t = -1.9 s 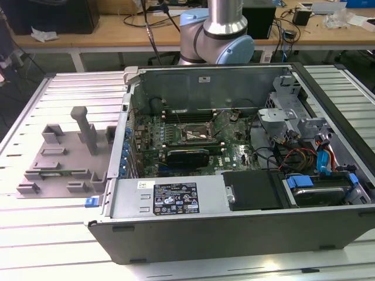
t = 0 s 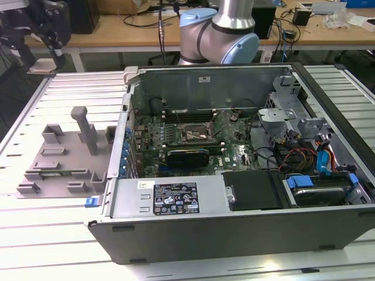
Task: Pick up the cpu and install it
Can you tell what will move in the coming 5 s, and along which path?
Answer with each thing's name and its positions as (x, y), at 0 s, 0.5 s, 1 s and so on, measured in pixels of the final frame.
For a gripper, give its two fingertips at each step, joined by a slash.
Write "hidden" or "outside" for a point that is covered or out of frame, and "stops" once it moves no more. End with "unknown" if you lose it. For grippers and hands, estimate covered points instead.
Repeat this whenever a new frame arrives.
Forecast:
square silver CPU: (43, 66) (52, 66) (61, 65) (70, 65) (85, 65) (100, 64) (115, 64) (125, 65) (135, 67) (144, 69) (154, 76)
gripper: (59, 66)/(33, 65) (68, 66)/(43, 65) (77, 66)/(52, 65) (87, 66)/(62, 65) (100, 65)/(75, 65) (116, 66)/(91, 64) (133, 66)/(108, 65) (144, 66)/(119, 65) (152, 67)/(127, 66) (159, 72)/(135, 71) (167, 78)/(143, 77)

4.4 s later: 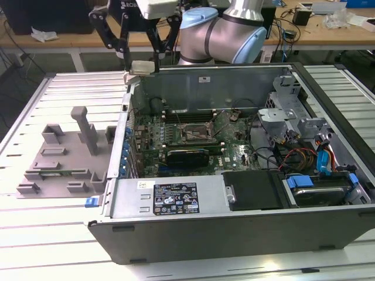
square silver CPU: (142, 68) (152, 75) (162, 82) (172, 88) (181, 93) (191, 97) (194, 98) (197, 100) (198, 101) stops
gripper: (158, 71)/(133, 70) (166, 77)/(142, 76) (176, 84)/(153, 83) (185, 91)/(162, 90) (192, 95)/(171, 94) (203, 99)/(182, 98) (207, 101)/(186, 100) (208, 103)/(187, 103) (210, 104)/(189, 105) stops

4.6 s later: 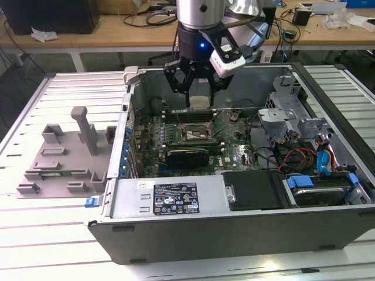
square silver CPU: (199, 103) (198, 104) (198, 106) (197, 107) (197, 111) (196, 113) stops
gripper: (210, 105)/(190, 106) (209, 104)/(190, 105) (208, 107)/(189, 108) (207, 109)/(189, 110) (206, 111)/(188, 112) (205, 116)/(188, 117) stops

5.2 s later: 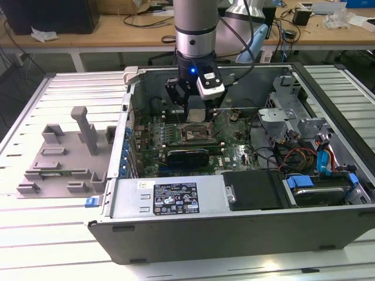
gripper: (206, 119)/(189, 117) (206, 120)/(189, 116) (206, 121)/(190, 116) (206, 122)/(191, 115) (205, 122)/(191, 115) (205, 123)/(192, 115) (204, 124)/(192, 115) (203, 125)/(193, 115) (202, 126)/(194, 115) stops

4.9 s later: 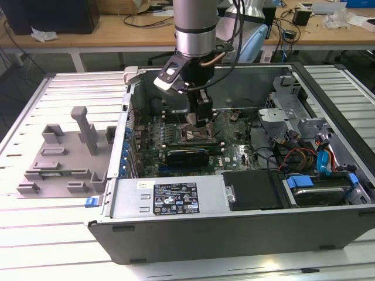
square silver CPU: (196, 118) (196, 119) (196, 120) (196, 122) (196, 124) (196, 127) (196, 129) stops
gripper: (200, 127)/(195, 115) (199, 127)/(196, 115) (198, 128)/(196, 116) (198, 131)/(196, 119) (197, 131)/(195, 120) (197, 136)/(195, 124) (197, 138)/(195, 127) stops

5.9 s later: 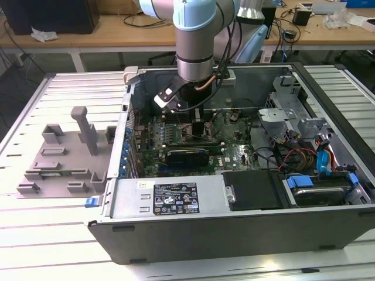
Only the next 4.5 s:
gripper: (197, 139)/(196, 128) (197, 139)/(196, 128) (197, 139)/(196, 128) (197, 140)/(196, 128) (197, 140)/(195, 127) (197, 136)/(196, 123) (197, 134)/(196, 121) (197, 134)/(196, 121) (197, 128)/(197, 128) (197, 121)/(197, 121)

